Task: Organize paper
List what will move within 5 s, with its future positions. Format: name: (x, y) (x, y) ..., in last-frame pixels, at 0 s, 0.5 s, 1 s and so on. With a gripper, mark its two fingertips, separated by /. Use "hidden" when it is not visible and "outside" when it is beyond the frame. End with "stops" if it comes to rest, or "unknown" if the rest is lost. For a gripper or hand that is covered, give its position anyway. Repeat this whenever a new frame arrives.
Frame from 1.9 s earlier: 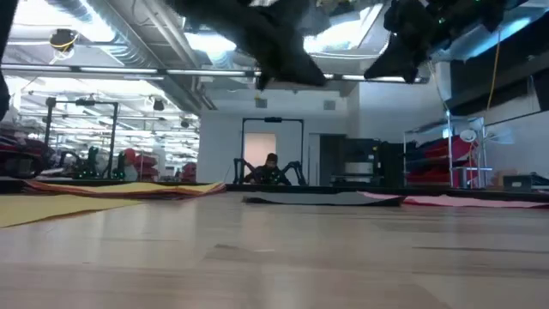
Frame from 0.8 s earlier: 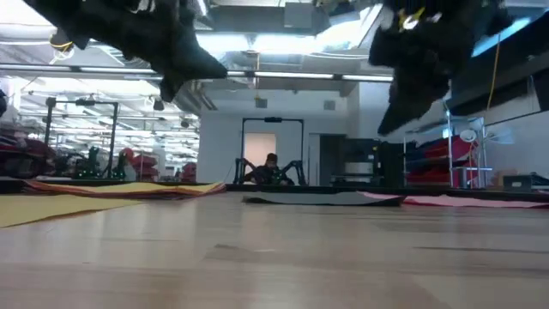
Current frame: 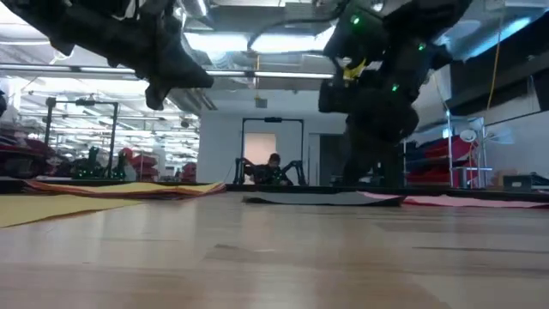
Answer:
left gripper: (214, 84)/(211, 82) (212, 88)/(209, 85) (212, 88)/(209, 85) (212, 88)/(209, 86) (211, 89)/(208, 87) (202, 99)/(199, 97) (168, 135)/(166, 133) (139, 173)/(142, 170) (146, 190)/(151, 187) (152, 197)/(157, 194) (161, 189)/(166, 185)
right gripper: (342, 183)/(347, 185) (335, 204)/(341, 206) (327, 203)/(332, 205) (325, 203)/(331, 205) (322, 201)/(328, 204) (318, 198)/(323, 202) (309, 186)/(314, 189) (294, 166)/(298, 169) stops

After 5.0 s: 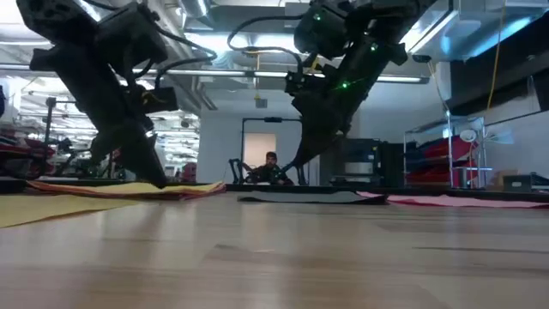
left gripper: (161, 189)/(166, 185) (158, 197)/(164, 194) (160, 182)/(165, 180) (162, 180)/(167, 178) (165, 193)/(170, 190) (163, 190)/(168, 188) (161, 188)/(166, 186) (161, 186)/(166, 184) (169, 183)/(174, 180) (178, 180)/(183, 177) (187, 172)/(193, 169)
right gripper: (293, 164)/(297, 167) (293, 164)/(298, 167) (294, 164)/(298, 167) (294, 165)/(299, 167) (296, 165)/(300, 167) (299, 164)/(303, 167) (301, 164)/(306, 166) (305, 160)/(309, 162) (311, 142)/(315, 145) (318, 125)/(321, 128) (322, 115)/(326, 118)

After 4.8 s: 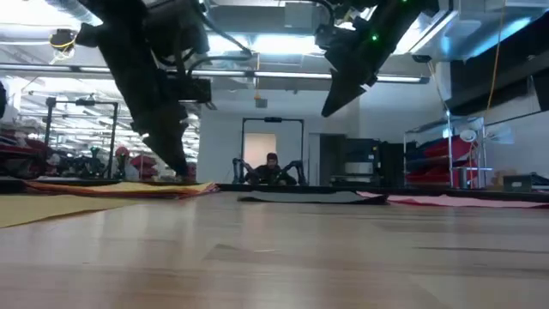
left gripper: (183, 178)/(188, 175) (195, 164)/(200, 161) (198, 158)/(203, 155) (189, 165)/(195, 162) (179, 173)/(186, 170) (182, 175)/(194, 172) (185, 178)/(202, 175) (185, 181)/(201, 179) (183, 185)/(194, 184) (182, 190)/(187, 189) (179, 190)/(188, 189)
right gripper: (322, 114)/(325, 118) (323, 116)/(326, 120) (332, 118)/(336, 122) (354, 119)/(358, 123) (377, 120)/(380, 124) stops

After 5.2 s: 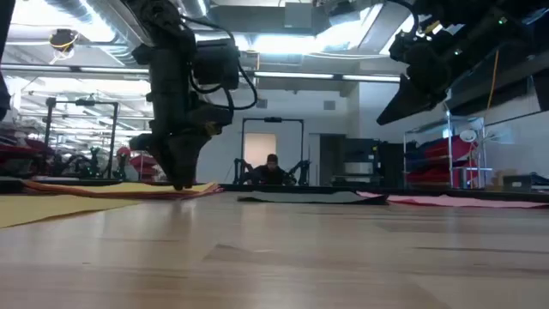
yellow paper sheet: (122, 188) (121, 188) (119, 188) (117, 186) (115, 187) (108, 185) (101, 187) (108, 189) stops
left gripper: (178, 191)/(189, 189) (177, 190)/(191, 188) (171, 191)/(188, 189) (161, 181)/(178, 183) (154, 180)/(168, 181) (146, 186)/(153, 186) (142, 175)/(145, 175) (126, 136)/(131, 136) (119, 140)/(124, 140) (117, 139)/(122, 136) (85, 165)/(92, 162)
right gripper: (377, 121)/(381, 125) (378, 122)/(382, 126) (379, 123)/(383, 127) (379, 123)/(383, 127) (379, 123)/(383, 127) (379, 123)/(383, 127) (378, 123)/(383, 127) (378, 123)/(383, 127) (378, 123)/(383, 127) (373, 117)/(376, 121) (370, 112)/(374, 116)

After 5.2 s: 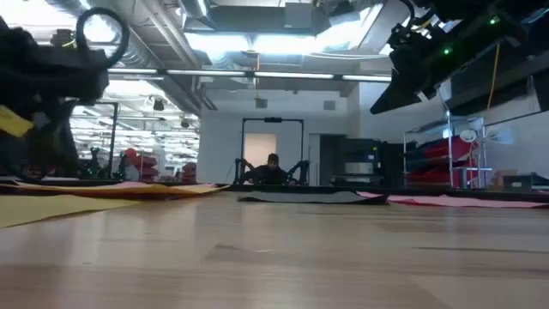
yellow paper sheet: (110, 190) (110, 190) (110, 190) (112, 191) (113, 189) (108, 185) (90, 192) stops
left gripper: (69, 179)/(76, 175) (99, 185)/(109, 181) (98, 185)/(109, 181) (116, 192)/(126, 182) (120, 192)/(129, 182) (98, 169)/(105, 164) outside outside outside outside (211, 35)/(208, 30)
right gripper: (370, 110)/(373, 114) (371, 109)/(375, 113) (372, 109)/(375, 113) (371, 110)/(375, 114) (371, 110)/(375, 114) (371, 110)/(374, 114) (369, 111)/(372, 116) (365, 103)/(369, 108) (358, 72)/(361, 77) (350, 35)/(353, 39) (313, 58)/(316, 63)

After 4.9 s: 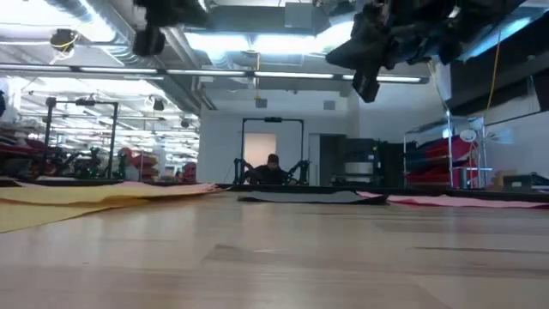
yellow paper sheet: (88, 193) (88, 193) (88, 193) (88, 193) (88, 193) (90, 192) (93, 191) (98, 190) (110, 185) (121, 180) (130, 176)
left gripper: (212, 25)/(208, 21) (207, 76)/(210, 64) (202, 88)/(200, 84) (204, 83)/(201, 79) (205, 78)/(202, 75) (205, 75)/(203, 72) (206, 74)/(203, 71) (203, 77)/(201, 74) (187, 95)/(187, 91) (172, 113)/(174, 109) (160, 127)/(163, 123)
right gripper: (325, 58)/(329, 62) (264, 62)/(267, 67) (232, 127)/(238, 136) (228, 151)/(237, 161) (224, 175)/(236, 186) (218, 174)/(228, 183) (210, 157)/(217, 163) (206, 141)/(210, 145) (215, 132)/(219, 135) (224, 122)/(229, 125) (232, 114)/(236, 117)

